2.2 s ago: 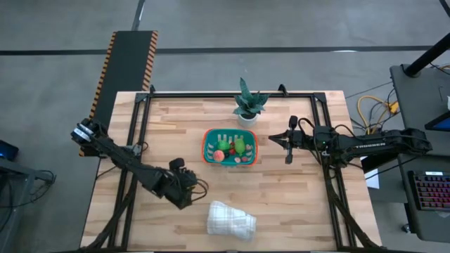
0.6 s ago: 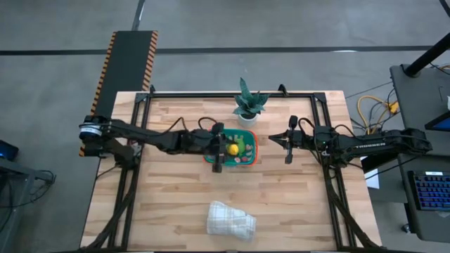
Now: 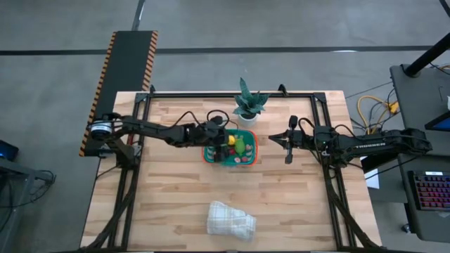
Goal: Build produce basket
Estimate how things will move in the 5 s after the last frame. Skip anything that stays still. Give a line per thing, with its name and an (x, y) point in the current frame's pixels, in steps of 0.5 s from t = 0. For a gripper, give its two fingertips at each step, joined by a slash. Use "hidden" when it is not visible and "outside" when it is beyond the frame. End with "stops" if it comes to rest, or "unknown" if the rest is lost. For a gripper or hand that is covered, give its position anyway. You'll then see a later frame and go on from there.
yellow lemon: (230, 141) hidden hidden (215, 150) stops
robot's left gripper: (234, 134)/(235, 142) (228, 133)/(229, 141) (225, 132)/(227, 142) (240, 137)/(240, 147) (234, 141)/(233, 143) (198, 138)/(198, 138) (171, 138)/(171, 138) (171, 137)/(171, 137) (174, 139)/(174, 139) (176, 140)/(176, 140) (177, 141)/(177, 141)
robot's right gripper: (268, 137)/(268, 137) (268, 137)/(268, 137) (268, 137)/(268, 137) (268, 137)/(268, 137) (268, 137)/(268, 137) (268, 137)/(268, 137) (268, 136)/(268, 136) (268, 136)/(268, 136) (269, 136)/(269, 136) (269, 135)/(269, 135) (272, 145)/(272, 145)

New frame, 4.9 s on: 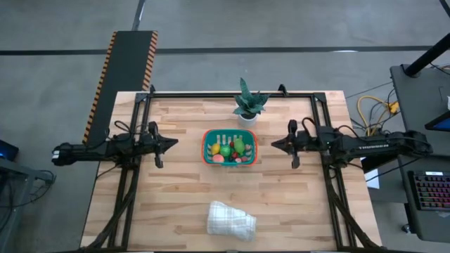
robot's left gripper: (177, 141)/(177, 141) (177, 141)/(177, 141) (177, 141)/(177, 141) (177, 143)/(177, 143) (177, 143)/(177, 143) (177, 146)/(177, 146) (177, 150)/(177, 150) stops
robot's right gripper: (271, 144)/(271, 144) (277, 152)/(277, 152) (277, 148)/(277, 148) (278, 145)/(278, 145) (285, 144)/(285, 144) stops

